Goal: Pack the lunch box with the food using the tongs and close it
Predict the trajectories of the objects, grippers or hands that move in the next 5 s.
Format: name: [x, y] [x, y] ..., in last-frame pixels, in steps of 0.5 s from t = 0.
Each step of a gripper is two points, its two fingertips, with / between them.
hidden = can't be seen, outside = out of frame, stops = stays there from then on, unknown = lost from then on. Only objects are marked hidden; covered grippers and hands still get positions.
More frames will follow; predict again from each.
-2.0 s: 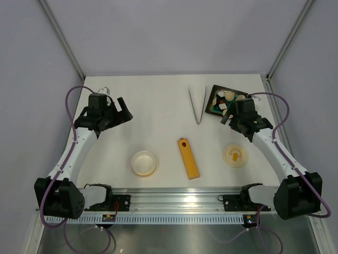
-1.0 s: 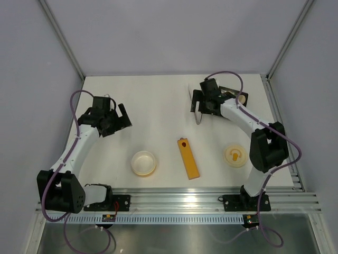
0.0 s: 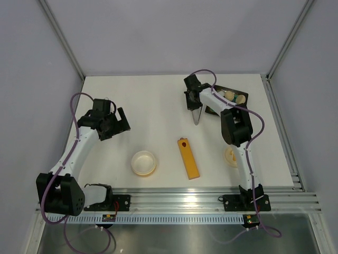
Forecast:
metal tongs: [196, 105] [188, 116] [188, 116] [188, 116] [187, 116] [191, 113] [219, 100] [229, 112] stops
round yellow lunch box: [144, 164] [144, 164] [144, 164] [144, 164] [144, 164] [144, 164] [144, 164] [144, 164] [144, 164] [147, 163] [153, 159]
robot's left gripper: [112, 136]/[129, 128] [112, 137]/[129, 129] [114, 137]/[131, 131] [113, 138]/[131, 131] [113, 137]/[130, 130] [113, 137]/[130, 130] [115, 140]/[133, 135] [116, 153]/[135, 150] [125, 167]/[142, 160] [136, 166]/[151, 158] [139, 156]/[157, 151]
robot's right gripper: [192, 110]/[192, 110] [184, 122]/[186, 121] [180, 115]/[194, 109] [182, 124]/[196, 119] [180, 121]/[193, 117] [186, 118]/[188, 117] [212, 96]/[214, 96] [227, 115]/[230, 115] [227, 113]/[229, 114] [226, 113]/[228, 113] [225, 115]/[227, 116]

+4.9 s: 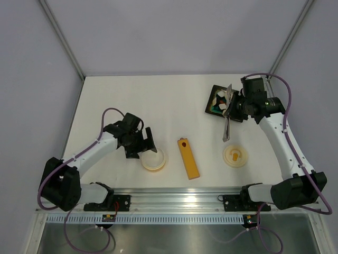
metal tongs: [228, 113] [227, 114] [228, 116] [231, 120] [228, 113] [228, 105] [228, 101] [225, 101] [224, 103] stops
round yellow lunch box: [153, 159] [154, 159] [160, 148] [169, 129] stops
robot's left gripper: [140, 157]/[156, 151] [150, 157]/[168, 156] [163, 142]/[181, 142] [171, 120]/[188, 119] [167, 113]/[184, 114] [143, 117]/[161, 117] [139, 121]/[158, 121] [138, 123]/[157, 123] [137, 126]/[156, 125] stops
robot's right gripper: [225, 115]/[228, 115] [224, 115]/[226, 116] [224, 117]/[227, 118] [229, 122]/[232, 123] [224, 116]/[228, 117] [224, 105]/[230, 107] [223, 101]/[230, 103] [220, 103]/[228, 106] [219, 104]/[226, 106] [218, 106]/[226, 108] [222, 106]/[225, 107]

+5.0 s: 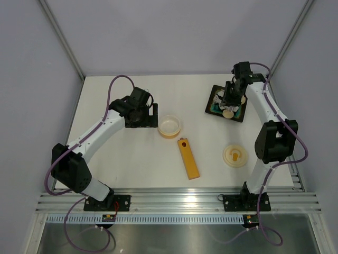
metal tongs: [224, 104] [206, 109] [184, 121] [180, 126] [179, 128] [181, 127] [195, 120] [218, 108] [232, 108] [235, 111] [235, 111]
black-wrapped sushi piece: [217, 101] [195, 103] [171, 117] [169, 123] [169, 126] [172, 125] stops
robot's left gripper: [137, 126]/[155, 126] [130, 124]/[149, 123] [121, 124]/[140, 120] [121, 127]/[140, 122] [122, 127]/[140, 122] [122, 128]/[141, 123] [123, 128]/[141, 123] stops
robot's right gripper: [222, 105]/[225, 106] [203, 111]/[207, 111] [180, 126]/[183, 125] [177, 128]/[181, 128] [176, 131]/[181, 131] [178, 130]/[185, 129] [182, 126]/[186, 126] [205, 108]/[207, 108] [231, 111]/[237, 113] [230, 114]/[239, 117] [229, 115]/[239, 118]

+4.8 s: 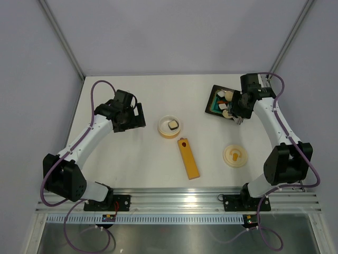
metal tongs: [235, 111] [235, 111] [234, 110] [234, 110] [234, 110] [232, 108] [229, 106] [226, 105] [223, 105] [220, 107] [220, 109]
robot's right gripper: [230, 114]/[239, 117] [231, 116]/[236, 118] [229, 114]/[237, 117] [229, 114]/[236, 116] [229, 114]/[237, 116] [229, 114]/[237, 116] [224, 110]/[233, 112] [222, 106]/[232, 109] [219, 108]/[228, 110] [215, 110]/[223, 111] [215, 110]/[223, 112]

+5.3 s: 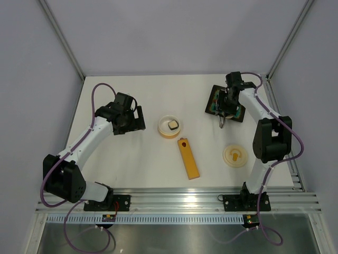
metal tongs: [220, 111] [221, 106] [220, 102] [220, 103] [221, 105] [223, 104] [224, 101] [215, 103] [193, 116] [180, 129] [179, 132]
small red sausage: [219, 101] [219, 101] hidden hidden [220, 102] [220, 100] [220, 94] [208, 94] [180, 107] [166, 123] [166, 128]
robot's left gripper: [125, 132]/[143, 128] [125, 133]/[143, 129] [124, 134]/[143, 130] [124, 134]/[143, 130] [124, 134]/[143, 130] [124, 134]/[143, 130] [124, 134]/[143, 130] [122, 132]/[140, 127] [116, 125]/[134, 118] stops
robot's right gripper: [216, 114]/[224, 116] [217, 111]/[226, 113] [215, 107]/[224, 109] [216, 106]/[224, 108] [219, 109]/[222, 110] [221, 106]/[224, 107] [222, 104]/[225, 105] [214, 102]/[217, 103] [190, 119]/[193, 119] [178, 133]/[181, 132] [176, 135]/[181, 134]

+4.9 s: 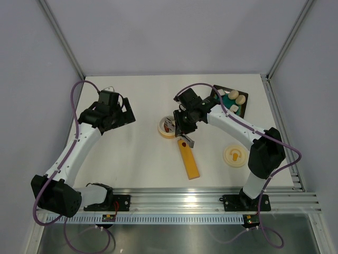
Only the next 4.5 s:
metal tongs: [179, 132] [180, 130] [190, 121] [207, 113] [222, 110] [223, 107] [223, 104] [223, 105] [223, 107] [224, 104]
robot's right gripper: [176, 135]/[181, 135] [176, 132]/[183, 131] [185, 126]/[191, 125] [213, 113]/[220, 113] [217, 115]/[224, 116] [219, 112]/[226, 114] [220, 109]/[229, 111] [220, 111]/[229, 112] [220, 114]/[228, 114] [221, 110]/[227, 111]

